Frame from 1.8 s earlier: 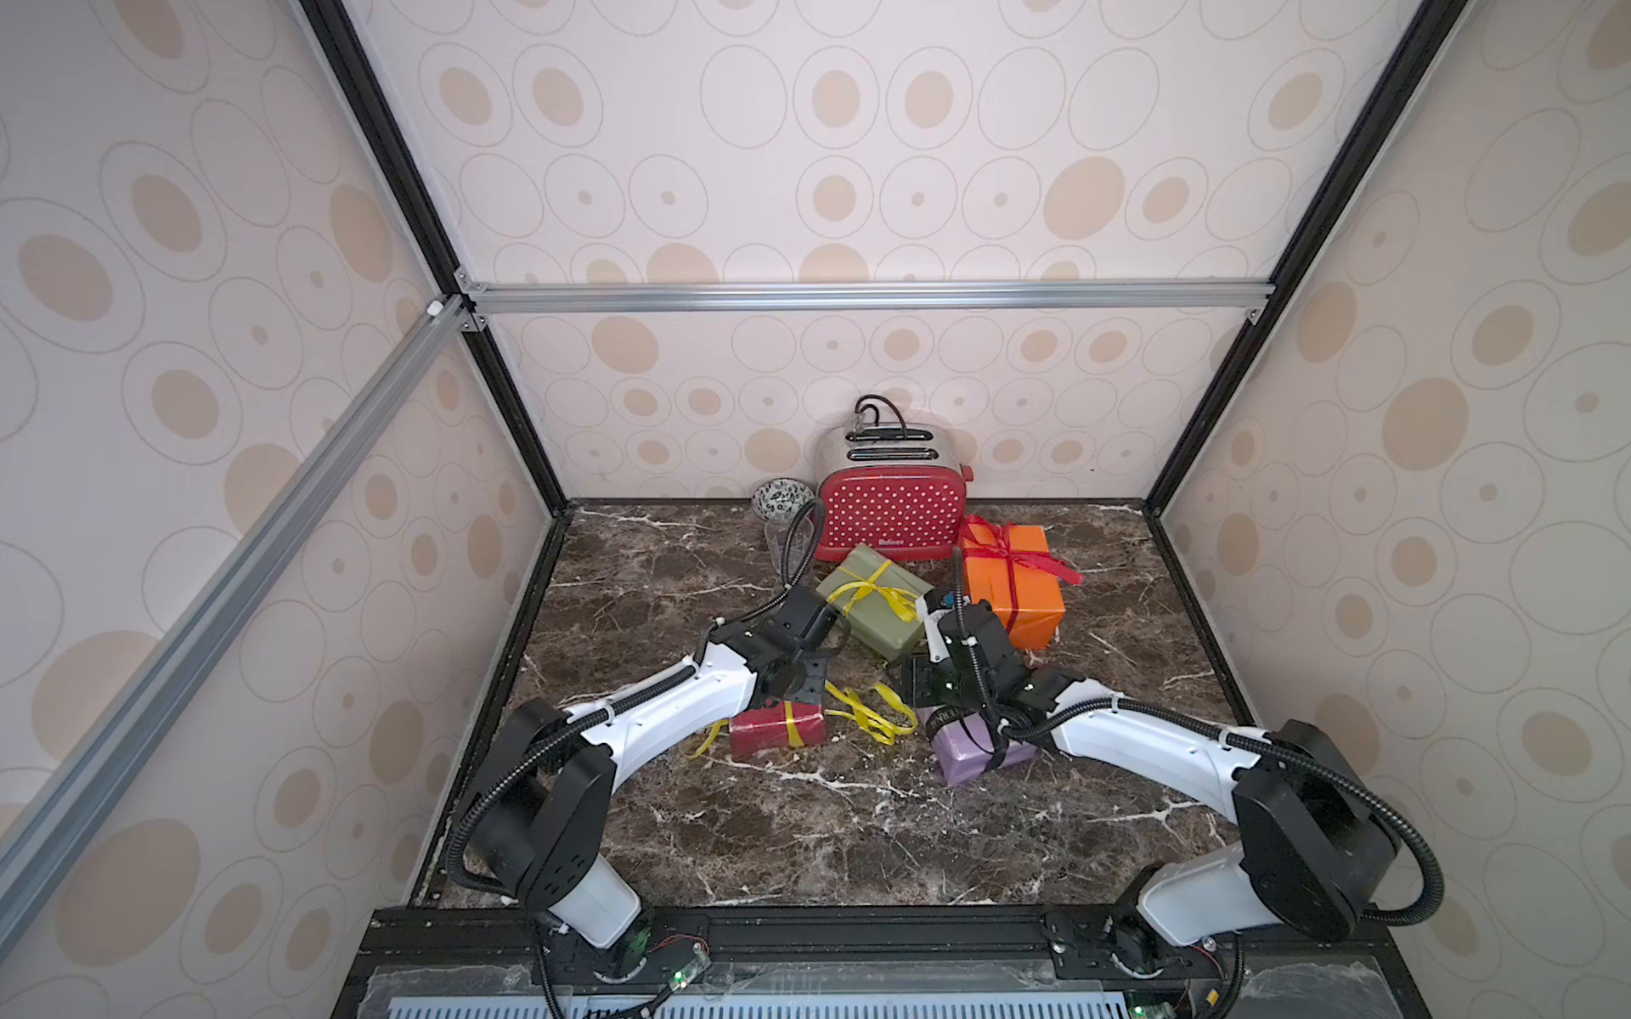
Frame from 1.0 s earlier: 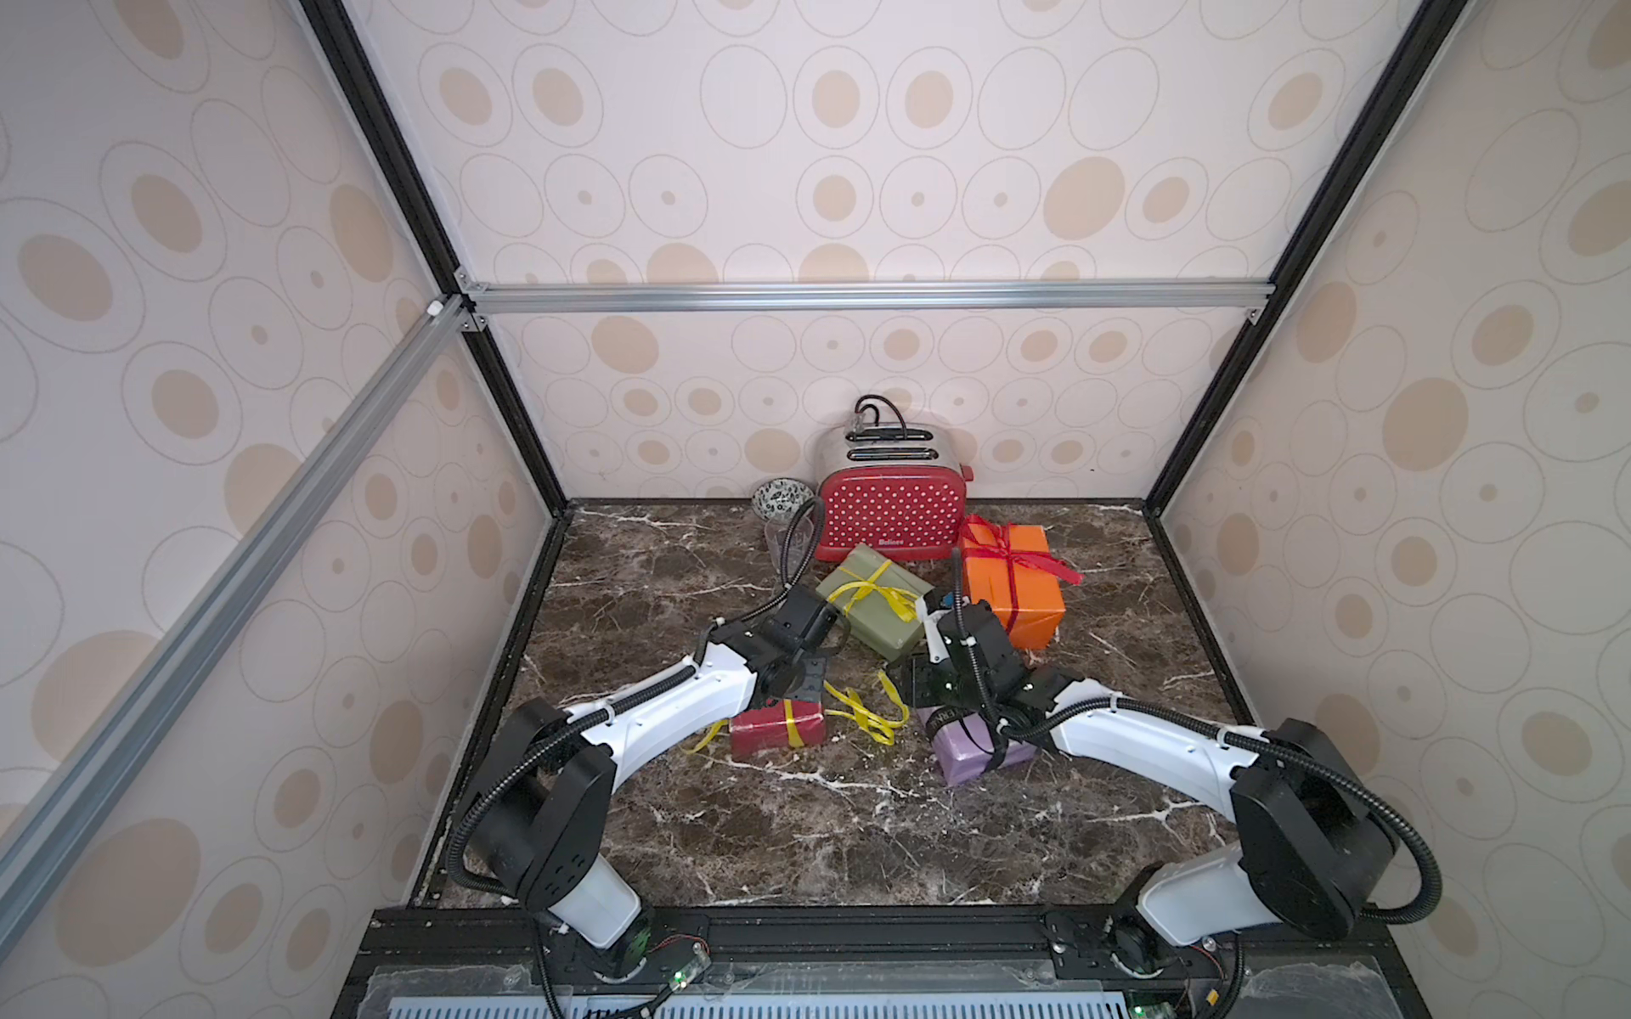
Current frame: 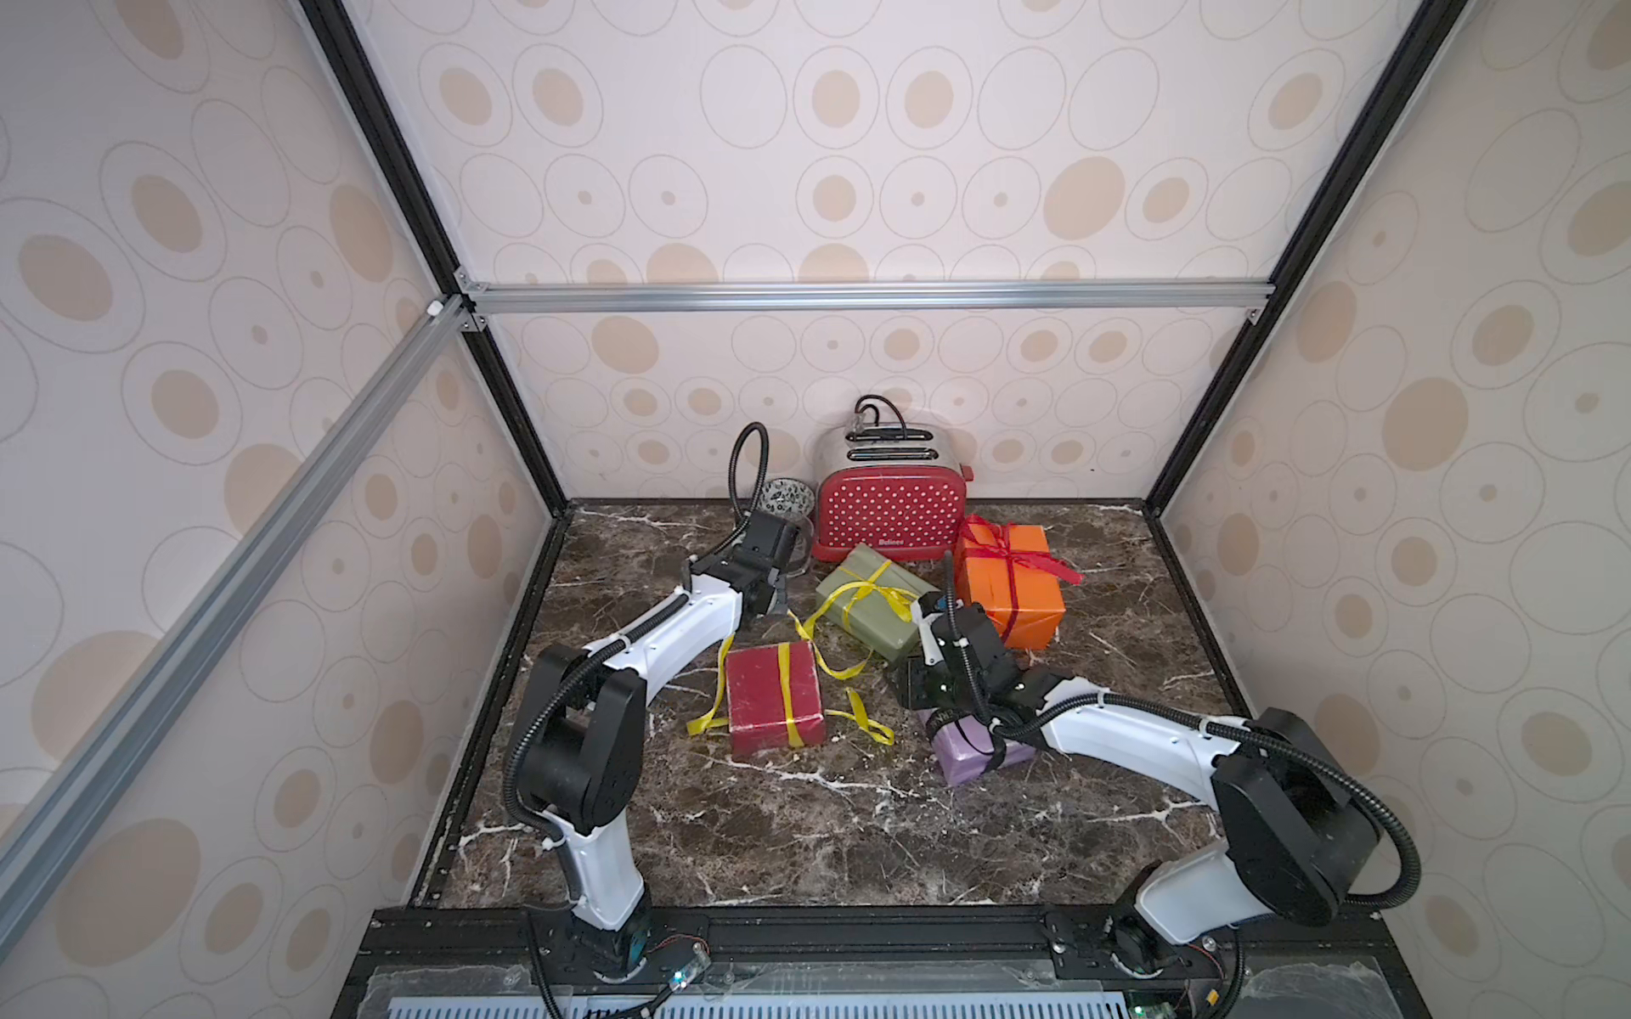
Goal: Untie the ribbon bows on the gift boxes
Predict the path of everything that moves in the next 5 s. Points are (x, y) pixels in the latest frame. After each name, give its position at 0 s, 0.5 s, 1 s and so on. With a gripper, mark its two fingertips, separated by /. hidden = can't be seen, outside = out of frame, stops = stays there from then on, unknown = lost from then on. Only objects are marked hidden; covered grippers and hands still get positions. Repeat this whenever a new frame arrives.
robot's left gripper: (745, 589)/(746, 589) (651, 594)/(713, 583) (611, 629)/(681, 604) (760, 689)/(819, 693) (777, 674)/(808, 672) (771, 677)/(797, 674) (769, 675)/(787, 673) (784, 667)/(788, 666) (795, 664)/(796, 663) (798, 648)/(800, 647) (793, 630)/(795, 630)

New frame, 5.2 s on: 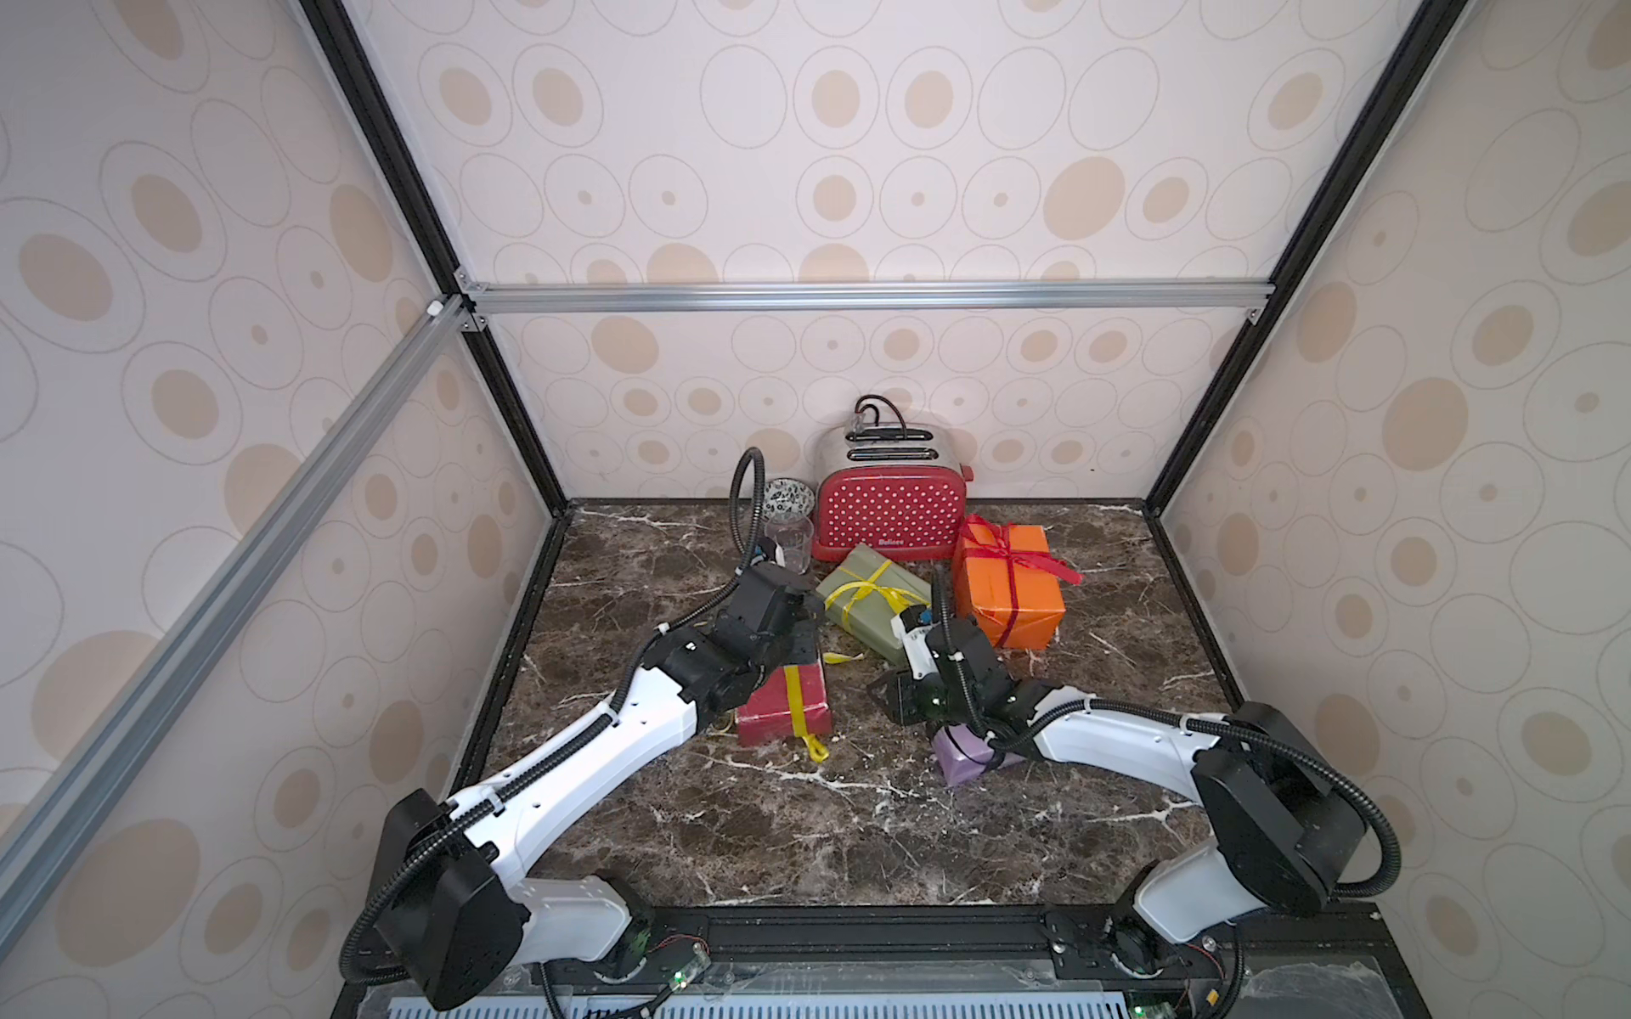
long yellow ribbon: (790, 680) (777, 667) (757, 655) (749, 619) (729, 586) (663, 546) (556, 532) (579, 628) (626, 657) (635, 684) (629, 694)
robot's left gripper: (792, 617)/(794, 617) (780, 574)/(782, 574) (767, 515)/(769, 514) (760, 419)/(762, 419) (722, 341)/(725, 341) (590, 285)/(593, 284) (373, 244)/(377, 243) (381, 262)/(386, 262) (540, 380)/(542, 380) (522, 490)/(524, 490) (556, 571)/(575, 567)
robot's right gripper: (867, 690)/(886, 686) (865, 690)/(885, 686) (865, 691)/(885, 687) (865, 691)/(885, 687) (864, 692)/(884, 688) (864, 691)/(884, 686) (864, 691)/(884, 686) (863, 691)/(883, 686) (863, 691)/(884, 686) (866, 689)/(886, 684) (918, 664)/(944, 661)

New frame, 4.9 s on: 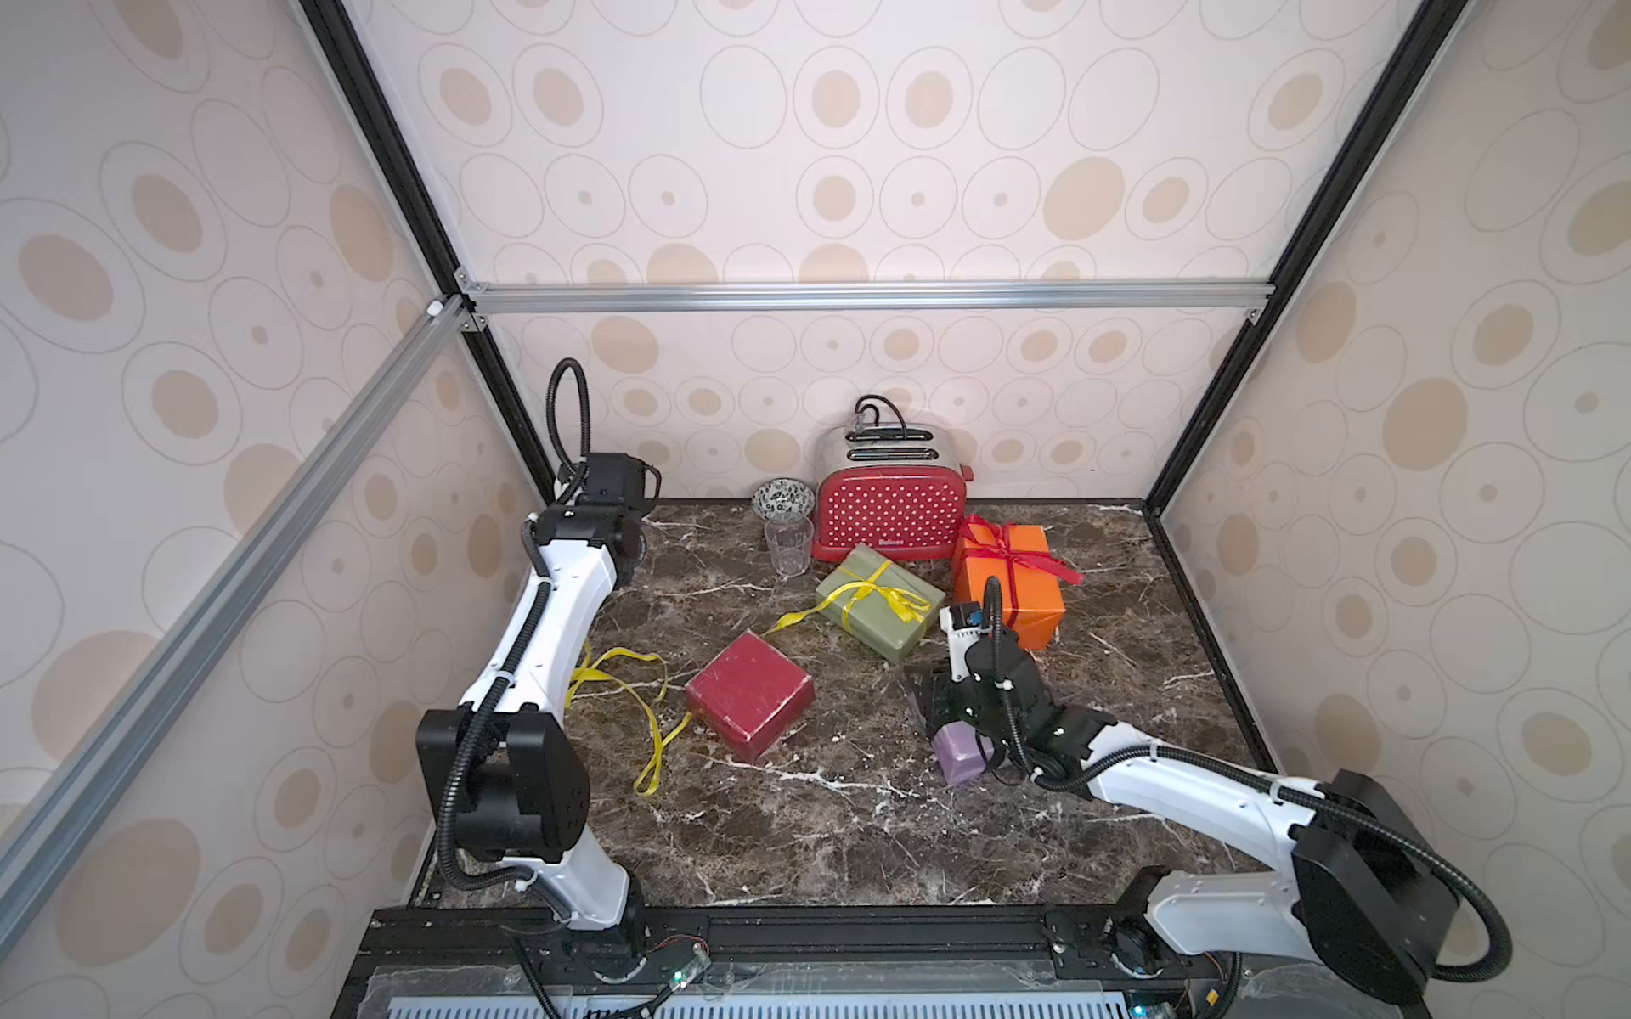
dark red gift box: (749, 695) (749, 695) (749, 695) (753, 702) (756, 705) (767, 714) (784, 726) (785, 729) (785, 729) (785, 729) (775, 720)
robot's left gripper: (561, 565)/(567, 564) (574, 586)/(641, 569) (695, 602)/(755, 597) (745, 631)/(803, 621) (721, 624)/(781, 613) (745, 658)/(794, 643) (772, 645)/(821, 628) (736, 648)/(786, 638) (729, 662)/(773, 663) (736, 661)/(748, 661) (678, 652)/(679, 652)
robot's right gripper: (907, 670)/(932, 666) (924, 665)/(951, 663) (913, 667)/(940, 665) (867, 687)/(895, 680) (850, 702)/(877, 693) (824, 716)/(848, 706) (824, 723)/(848, 714) (832, 738)/(854, 732) (836, 766)/(859, 760) (825, 768)/(846, 761) (819, 797)/(839, 790)

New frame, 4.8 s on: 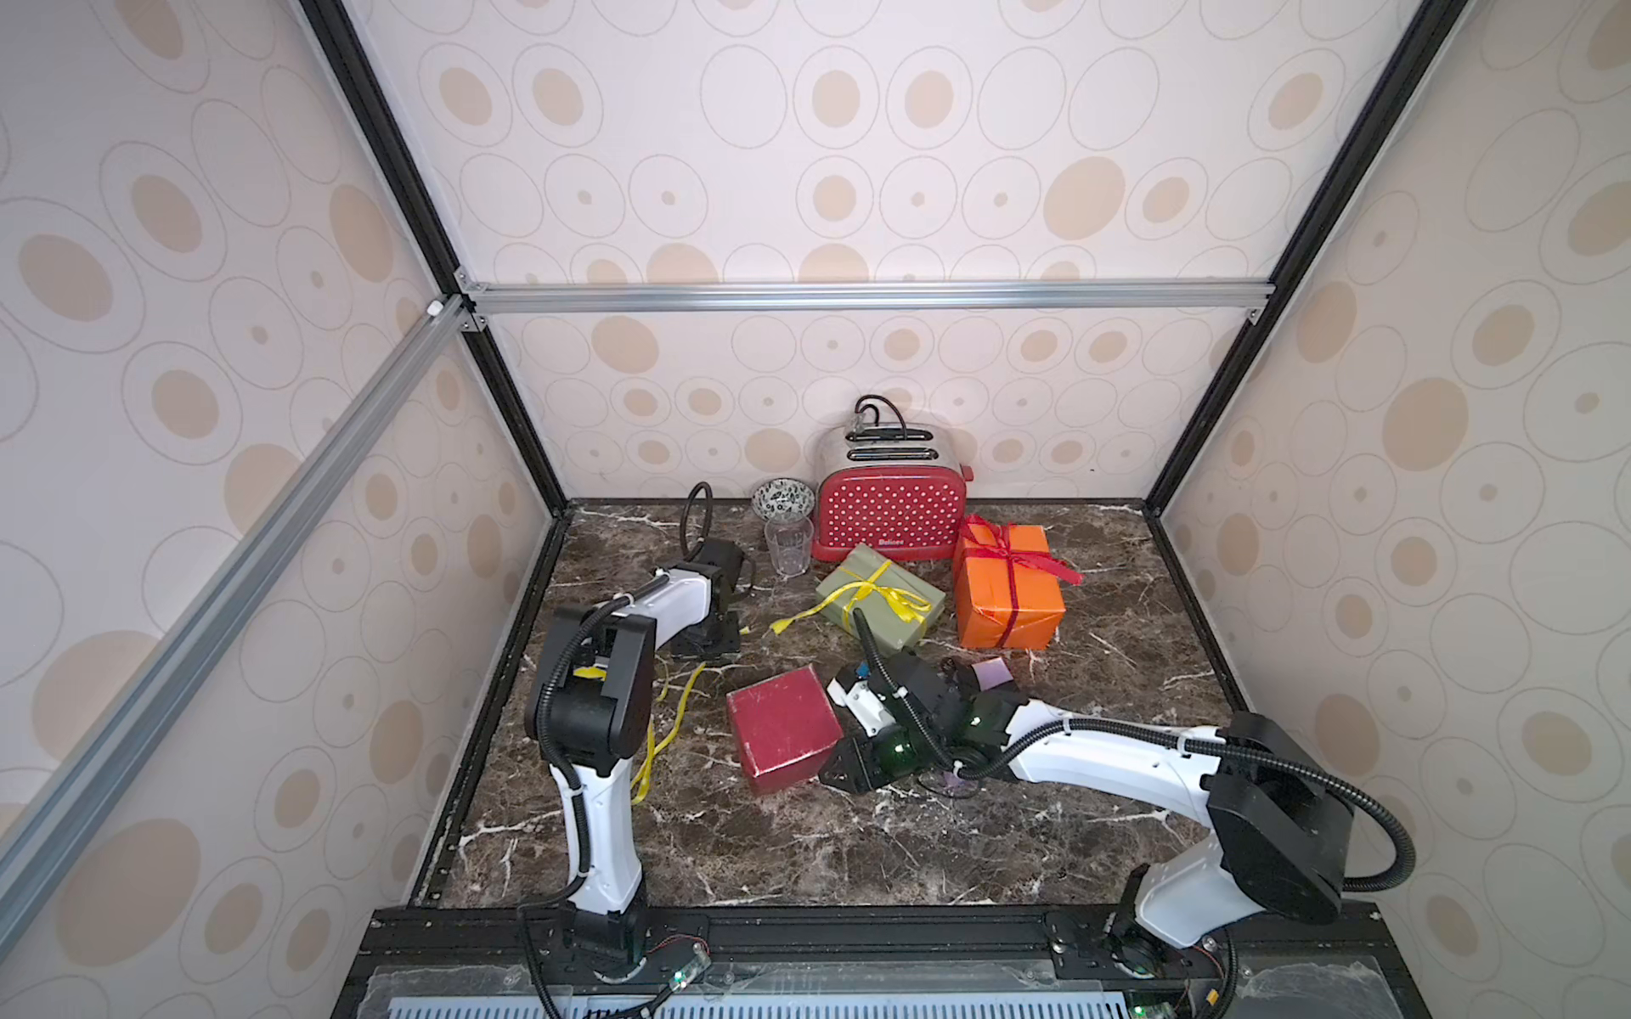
dark red gift box: (785, 729) (761, 706) (725, 661) (699, 602) stops
green gift box: (879, 601) (879, 601) (879, 601) (879, 601) (879, 601) (879, 604) (879, 606) (879, 609) (875, 622) (868, 634) (866, 634)
yellow bow ribbon: (866, 596) (866, 596) (866, 596) (866, 596) (866, 596) (866, 597) (866, 599) (867, 604) (865, 619) (859, 634) (859, 634)
robot's left gripper: (702, 655)/(704, 654) (640, 614)/(641, 613) (553, 625)/(611, 592) (561, 620)/(620, 574) (638, 592)/(694, 556) (802, 570)/(859, 571) (855, 559)/(894, 569) (878, 576)/(891, 581) (876, 592)/(877, 593) (858, 615)/(859, 616) (833, 630)/(835, 630)
robot's right gripper: (820, 779)/(841, 772) (797, 783)/(817, 776) (727, 695)/(749, 690) (700, 611)/(728, 610) (761, 570)/(801, 562) (938, 670)/(981, 668) (952, 653)/(994, 657) (948, 658)/(988, 662) (947, 657)/(987, 661) (941, 661)/(980, 663) (932, 659)/(970, 661)

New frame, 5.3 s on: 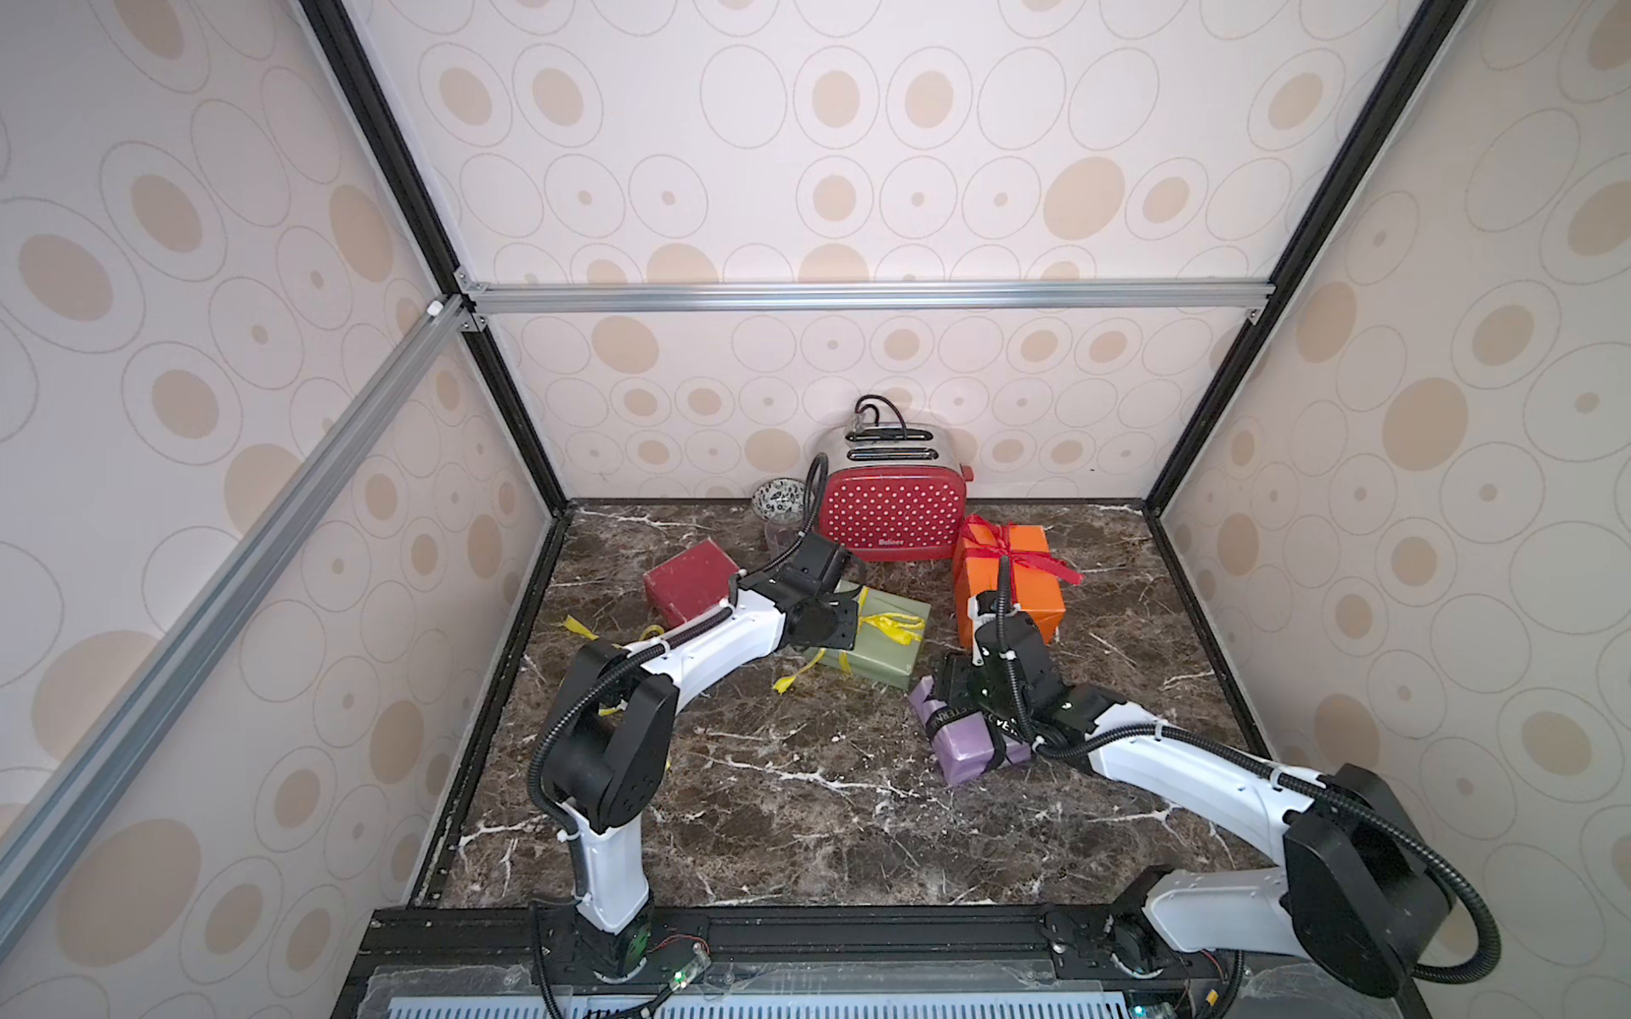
green gift box: (866, 634) (866, 634) (866, 639) (866, 643) (866, 647) (866, 647) (864, 649) (821, 680) (790, 709) (802, 699) (814, 688)
yellow bow ribbon: (859, 634) (859, 634) (860, 639) (861, 643) (861, 647) (861, 647) (861, 647) (819, 672) (783, 693) (789, 679) (794, 666)
robot's left gripper: (826, 627)/(855, 629) (840, 630)/(843, 631) (852, 633)/(854, 633) (834, 651)/(863, 650) (822, 678)/(851, 681) (837, 695)/(838, 695) (830, 661)/(832, 661) (823, 591)/(825, 591) (828, 559)/(830, 559) (830, 499)/(832, 499) (767, 505)/(768, 505)
robot's right gripper: (931, 660)/(969, 661) (929, 664)/(967, 664) (928, 665)/(965, 665) (925, 666)/(962, 666) (924, 667)/(961, 667) (923, 666)/(959, 666) (921, 668)/(958, 668) (916, 670)/(951, 670) (878, 688)/(905, 683) (850, 705)/(874, 697) (855, 702)/(880, 694)

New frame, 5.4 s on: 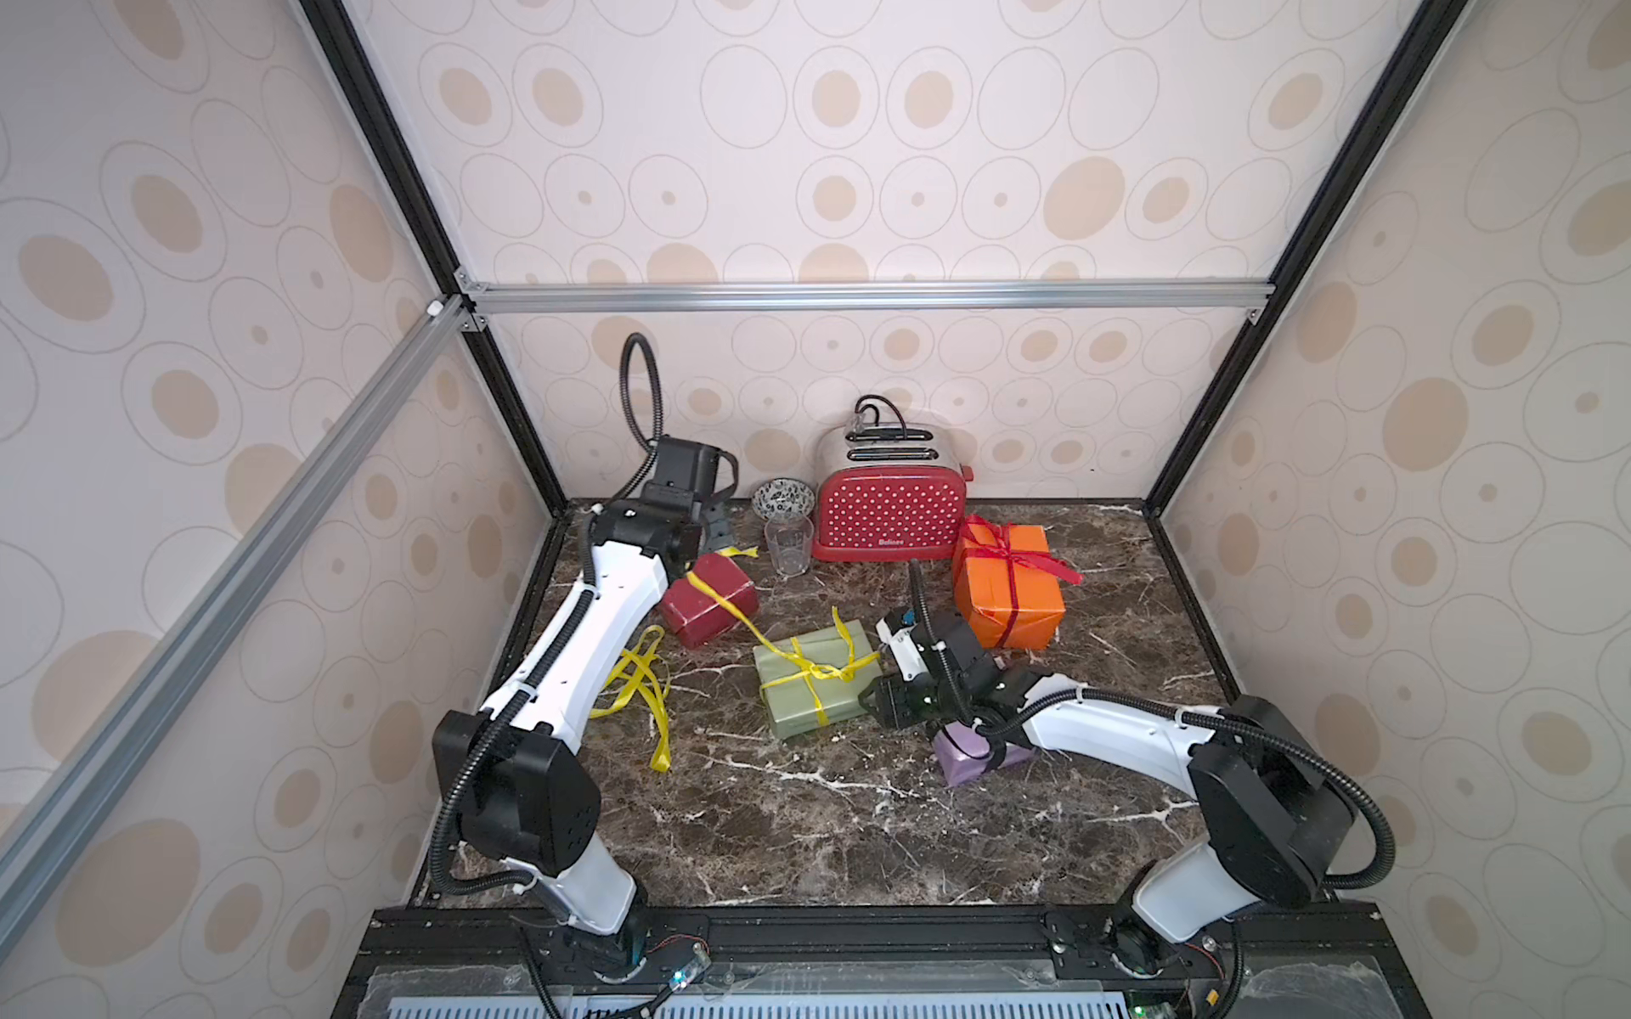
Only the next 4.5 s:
robot's left gripper: (674, 531)/(710, 520) (696, 588)/(745, 577) (704, 597)/(752, 585) (700, 591)/(749, 577) (705, 589)/(753, 575) (711, 591)/(758, 576) (711, 590)/(757, 574) (750, 618)/(801, 611) (784, 655)/(822, 659) (772, 650)/(794, 650)
robot's right gripper: (860, 700)/(886, 692) (865, 699)/(890, 691) (828, 691)/(850, 683) (813, 654)/(836, 647) (803, 619)/(827, 612) (815, 578)/(848, 573) (846, 555)/(887, 557) (885, 599)/(926, 601) (873, 698)/(902, 691) (874, 683)/(902, 677)

